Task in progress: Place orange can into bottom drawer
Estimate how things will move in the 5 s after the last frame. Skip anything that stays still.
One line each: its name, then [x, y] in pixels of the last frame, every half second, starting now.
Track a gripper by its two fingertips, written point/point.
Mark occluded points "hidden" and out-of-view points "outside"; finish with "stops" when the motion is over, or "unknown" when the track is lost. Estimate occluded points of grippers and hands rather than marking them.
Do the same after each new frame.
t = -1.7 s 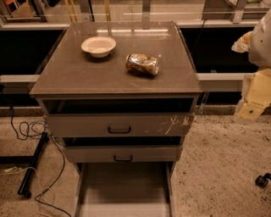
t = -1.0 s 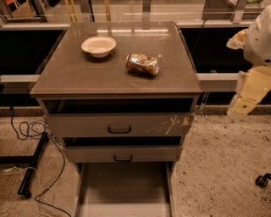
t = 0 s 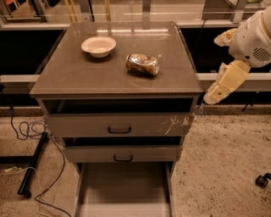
robot gripper with yellow fingers: [207, 101]/[215, 41] [188, 93]/[200, 40] [178, 87]/[194, 39] [172, 82]/[191, 38] [165, 78]/[184, 37] [156, 76]/[172, 37] [151, 77]/[166, 40] [146, 78]/[161, 44] [141, 80]/[156, 47] [141, 76]/[150, 54] [142, 71]/[147, 58]

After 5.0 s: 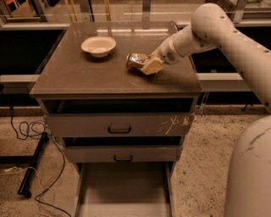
dented orange can: [142, 64] [142, 64] [143, 63] [145, 61] [150, 56] [167, 59] [176, 65] [179, 73] [176, 81] [169, 99] [160, 118]
robot gripper with yellow fingers: [142, 71]/[147, 58] [142, 71]/[147, 58] [143, 70]/[148, 57] [145, 69]/[149, 56] [151, 66]/[156, 51] [167, 70]/[174, 52] [176, 77]/[184, 58] [179, 86]/[188, 66] [176, 94]/[185, 74] [168, 112]/[177, 93] [158, 132]/[167, 112]

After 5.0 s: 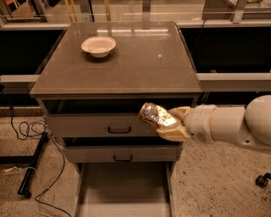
dented orange can: [160, 118] [155, 129] [151, 136] [149, 143] [147, 155] [145, 169] [142, 188] stops
robot gripper with yellow fingers: [158, 132]/[167, 112] [154, 142]/[162, 123] [150, 149]/[159, 131] [148, 155]/[156, 138] [147, 166]/[154, 150] [145, 180]/[151, 164] [141, 199]/[149, 183] [142, 199]/[149, 183] [142, 195]/[149, 180] stops

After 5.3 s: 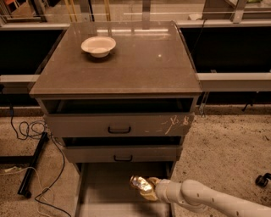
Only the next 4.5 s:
dented orange can: [141, 185] [138, 181] [135, 178] [132, 180] [131, 181] [131, 182] [132, 183] stops
robot gripper with yellow fingers: [140, 193]/[147, 180] [137, 189]/[144, 176] [135, 186]/[141, 172] [132, 187]/[138, 174] [130, 188]/[136, 175] [131, 189]/[137, 176] [131, 190]/[137, 177] [131, 190]/[137, 177] [131, 190]/[137, 177] [130, 198]/[142, 171]

